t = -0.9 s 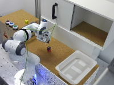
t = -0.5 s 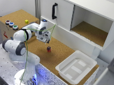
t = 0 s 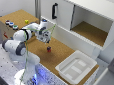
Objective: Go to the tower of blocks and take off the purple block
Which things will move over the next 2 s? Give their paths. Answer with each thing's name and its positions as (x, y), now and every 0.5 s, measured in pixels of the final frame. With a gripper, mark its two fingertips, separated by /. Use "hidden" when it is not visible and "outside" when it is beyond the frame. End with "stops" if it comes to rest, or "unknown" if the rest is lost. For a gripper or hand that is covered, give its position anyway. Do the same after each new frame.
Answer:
gripper: (46, 42)/(40, 39) (46, 43)/(40, 41) (47, 44)/(41, 42) (46, 44)/(43, 43) (47, 45)/(47, 45)

